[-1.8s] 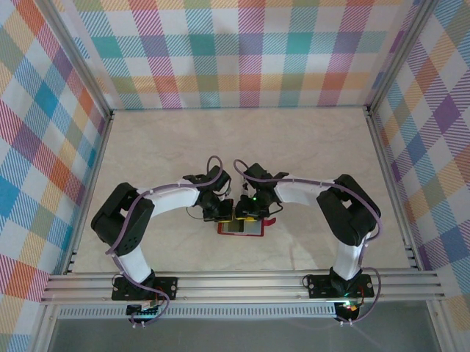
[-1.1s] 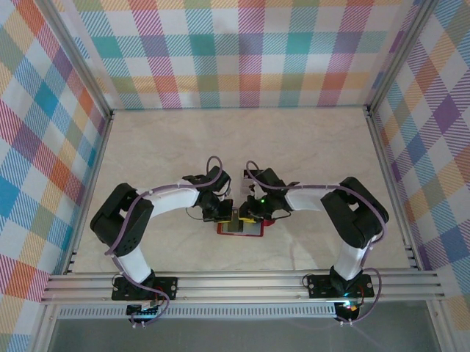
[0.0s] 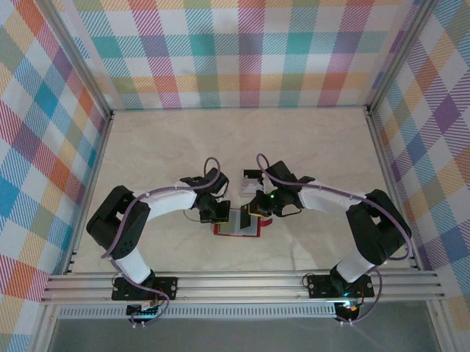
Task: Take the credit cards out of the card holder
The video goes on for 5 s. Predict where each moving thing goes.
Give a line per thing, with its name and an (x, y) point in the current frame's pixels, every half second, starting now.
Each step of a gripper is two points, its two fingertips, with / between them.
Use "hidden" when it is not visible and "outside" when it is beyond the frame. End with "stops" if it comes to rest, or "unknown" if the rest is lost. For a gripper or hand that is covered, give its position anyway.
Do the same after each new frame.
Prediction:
first black credit card: (245, 216) (246, 200) (254, 183) (257, 173) (256, 173) (256, 174) (255, 175) (255, 175) hidden hidden (255, 175)
robot's left gripper: (225, 221)/(226, 221) (219, 225)/(219, 225) (216, 223)/(217, 223) (211, 219)/(212, 219) (210, 218)/(210, 218) (209, 219)/(209, 219) (209, 219)/(209, 219) (206, 217)/(207, 217) (206, 218)/(206, 218) (208, 221)/(208, 221) (209, 224)/(209, 224)
robot's right gripper: (250, 212)/(250, 212) (250, 196)/(250, 196) (261, 180)/(261, 180) (259, 170)/(259, 170) (256, 168)/(256, 167) (257, 174)/(257, 174) (255, 169)/(255, 165) (254, 156)/(256, 152) (243, 182)/(244, 181) (228, 206)/(229, 207) (222, 219)/(224, 220)

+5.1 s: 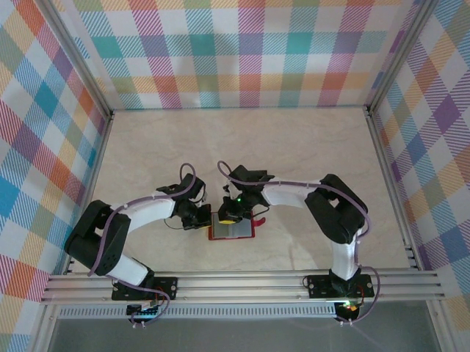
robot's right gripper: (219, 221)/(222, 222) (215, 225)/(218, 226) (218, 225)/(226, 226) (227, 226)/(238, 225) (229, 227)/(244, 225) (236, 224)/(249, 222) (253, 224)/(267, 221) (241, 219)/(251, 218) (224, 222)/(227, 222) stops

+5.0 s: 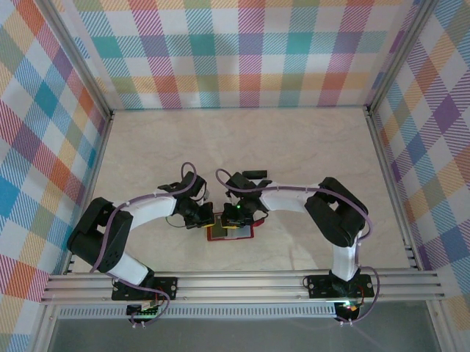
second black credit card: (220, 225) (219, 225) (219, 225) (218, 225) (218, 225) (218, 225) (220, 225) (225, 224) (229, 218) (233, 211) (237, 205)
robot's right gripper: (224, 225)/(228, 226) (226, 223)/(228, 224) (224, 223)/(228, 224) (223, 224)/(225, 224) (223, 223)/(224, 224) (223, 223)/(225, 224) (224, 222)/(224, 223) (232, 221)/(233, 221) (227, 220)/(229, 221) (233, 218)/(233, 218) (240, 201)/(241, 201)

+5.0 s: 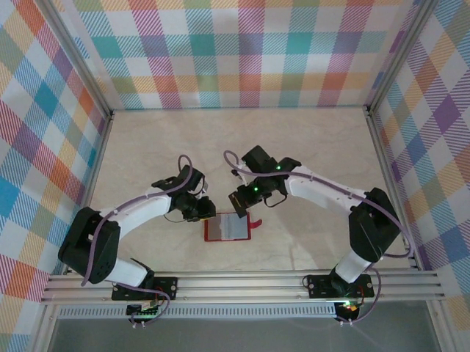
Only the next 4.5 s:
second black credit card: (237, 205) (246, 189) (254, 173) stops
robot's left gripper: (208, 216)/(213, 215) (205, 214)/(210, 213) (204, 214)/(209, 213) (204, 215)/(210, 213) (204, 215)/(209, 213) (188, 210)/(207, 207) (147, 183)/(174, 180) (137, 184)/(162, 177) (150, 175)/(174, 173) (150, 173)/(174, 171)
robot's right gripper: (240, 201)/(240, 201) (255, 177)/(255, 177) (256, 168)/(256, 167) (257, 172)/(257, 172) (256, 167)/(256, 161) (262, 170)/(269, 148) (297, 179)/(321, 169) (308, 169)/(334, 168) stops

